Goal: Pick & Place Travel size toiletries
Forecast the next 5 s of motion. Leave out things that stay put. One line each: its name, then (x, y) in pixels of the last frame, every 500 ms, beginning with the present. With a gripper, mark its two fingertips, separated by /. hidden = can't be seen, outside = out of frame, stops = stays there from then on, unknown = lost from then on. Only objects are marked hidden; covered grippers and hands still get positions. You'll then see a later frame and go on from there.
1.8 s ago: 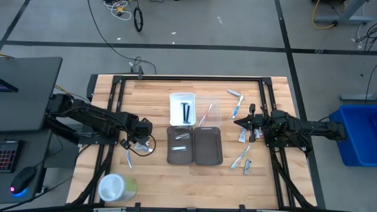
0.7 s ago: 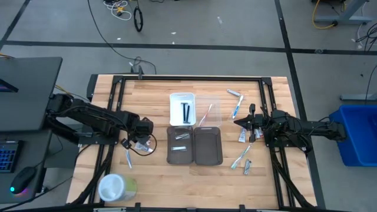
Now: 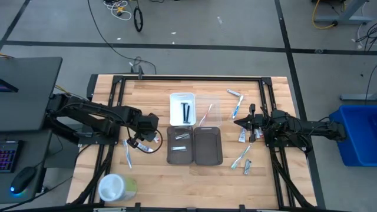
white toothpaste tube: (151, 137) (157, 135) (163, 133) (171, 133) (183, 133) (190, 133) (204, 134) (211, 135) (210, 137) (209, 142) (209, 161)
robot's left gripper: (151, 134)/(149, 137) (158, 132)/(156, 135) (164, 131)/(162, 134) (169, 130)/(168, 133) (179, 130)/(178, 133) (185, 130)/(184, 134) (202, 131)/(201, 135) (209, 132)/(208, 136) (208, 138)/(208, 141) (209, 137)/(208, 141) (209, 135)/(207, 144)

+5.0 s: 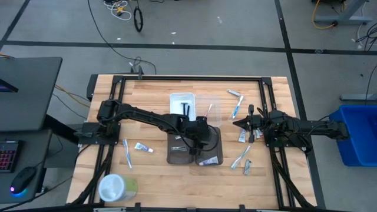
robot's left gripper: (209, 135)/(207, 144) (207, 134)/(205, 143) (202, 144)/(200, 153) (185, 140)/(183, 148) (168, 136)/(166, 144) (157, 142)/(155, 149) (147, 144)/(145, 151) (144, 144)/(141, 152) (147, 144)/(144, 153) (147, 145)/(144, 152) (148, 146)/(147, 150)

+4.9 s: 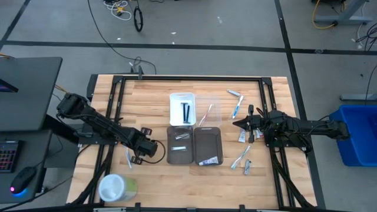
white toothpaste tube: hidden hidden hidden hidden hidden hidden hidden hidden (206, 126) (207, 135) (208, 139)
robot's left gripper: (147, 147)/(146, 150) (150, 146)/(149, 150) (157, 149)/(156, 152) (167, 144)/(166, 147) (178, 132)/(178, 135) (183, 122)/(183, 125) (184, 117)/(184, 120) (192, 121)/(191, 125) (207, 125)/(206, 128) (207, 134)/(206, 137) (207, 134)/(206, 140)

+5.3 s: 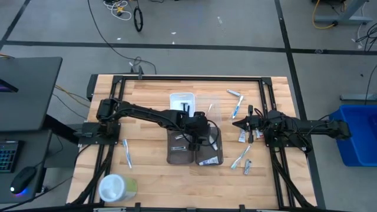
robot's left gripper: (207, 129)/(205, 139) (200, 126)/(197, 136) (192, 126)/(189, 135) (174, 131)/(169, 140) (157, 140)/(150, 147) (146, 145)/(138, 151) (137, 144)/(130, 151) (134, 149)/(129, 157) (132, 156)/(125, 163) stops

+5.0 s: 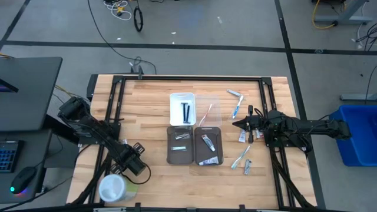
robot's left gripper: (132, 159)/(125, 165) (132, 162)/(126, 167) (130, 164)/(128, 165) (132, 164)/(131, 165) (139, 161)/(137, 162) (147, 156)/(146, 156) (159, 148)/(158, 149) (170, 136)/(169, 137) (183, 120)/(182, 122) (199, 113)/(198, 114) (208, 113)/(207, 114)

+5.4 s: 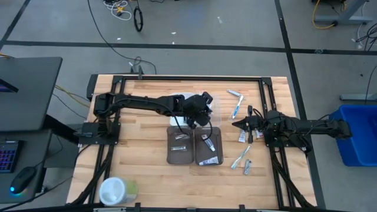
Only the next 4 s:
robot's left gripper: (211, 111)/(210, 112) (214, 110)/(213, 112) (214, 111)/(214, 112) (213, 109)/(212, 111) (213, 109)/(212, 110) (213, 107)/(211, 112) (211, 107)/(209, 111) (209, 108)/(209, 109) (204, 105)/(204, 105)

